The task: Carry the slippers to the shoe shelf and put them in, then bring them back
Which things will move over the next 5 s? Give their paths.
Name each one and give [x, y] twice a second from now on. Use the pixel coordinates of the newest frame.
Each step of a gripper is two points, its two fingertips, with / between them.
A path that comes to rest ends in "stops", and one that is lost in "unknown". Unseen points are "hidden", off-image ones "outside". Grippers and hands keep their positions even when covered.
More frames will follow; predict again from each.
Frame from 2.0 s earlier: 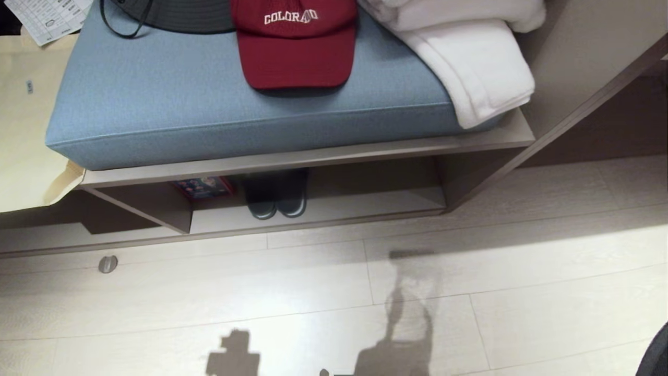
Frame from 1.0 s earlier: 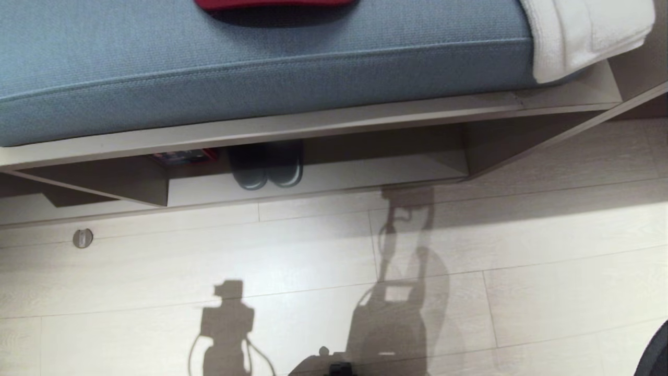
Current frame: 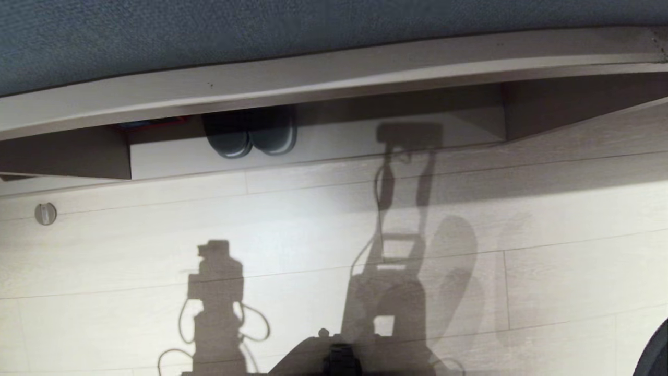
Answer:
dark fabric slipper: [658, 357] [660, 342] [650, 320] [561, 252] [479, 182] [459, 127] [452, 107] [440, 96] [428, 95] stops
dark fabric slipper: hidden hidden hidden [597, 215] [532, 155] [498, 115] [488, 92] [477, 79] [475, 72] stops
robot's right gripper: outside outside outside [545, 223]/[547, 222] [496, 158]/[498, 157] [476, 107]/[478, 107] [468, 80]/[470, 79] [453, 62]/[455, 61] [439, 69]/[460, 61] [433, 76]/[469, 62] [436, 81]/[481, 64]

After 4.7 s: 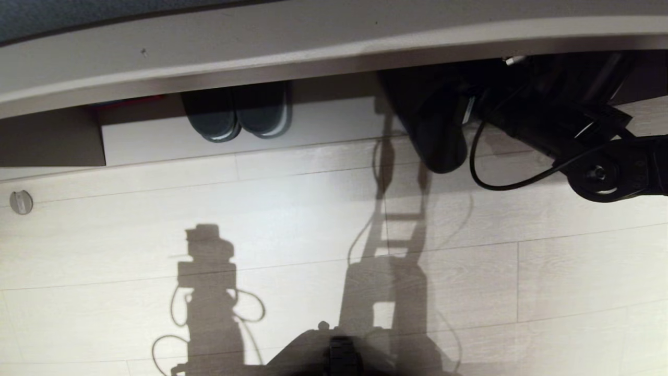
robot's right gripper: [433, 81]/[472, 66] [437, 81]/[483, 65] [424, 84]/[469, 70] [424, 83]/[473, 69] [435, 101]/[485, 85] [464, 118]/[518, 97] [550, 127]/[587, 110] outside outside outside outside

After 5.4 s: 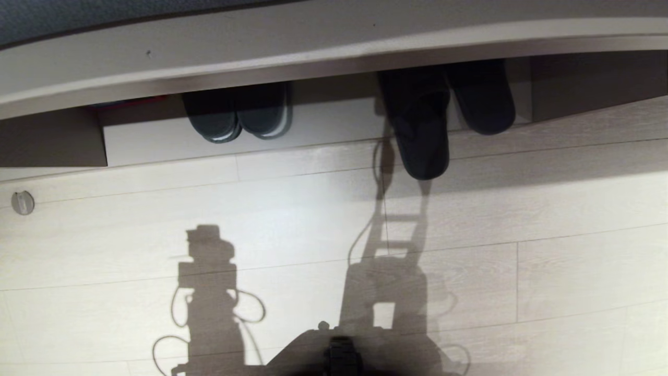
dark fabric slipper: [416, 100] [417, 78] [418, 62] [418, 56] stops
dark fabric slipper: [477, 71] [479, 49] [481, 33] [482, 28] stops
robot's right gripper: outside outside outside outside outside [657, 186]/[659, 185] [519, 87]/[542, 76] [471, 63]/[518, 39] [452, 52]/[505, 31] [453, 51]/[510, 28] [443, 56]/[498, 31]

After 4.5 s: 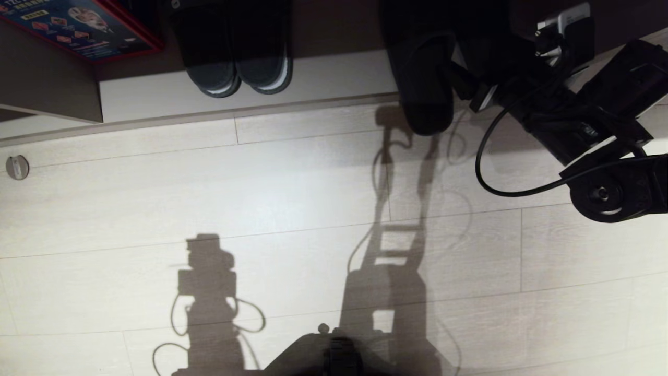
robot's right gripper: [451, 55]/[507, 31] [443, 55]/[498, 30] [432, 49]/[486, 23] [426, 37]/[481, 12] [420, 36]/[473, 12] [421, 34]/[475, 9] [430, 27]/[484, 2] [440, 43]/[491, 23] [452, 64]/[503, 47] [459, 70]/[509, 55] [456, 39]/[512, 18]

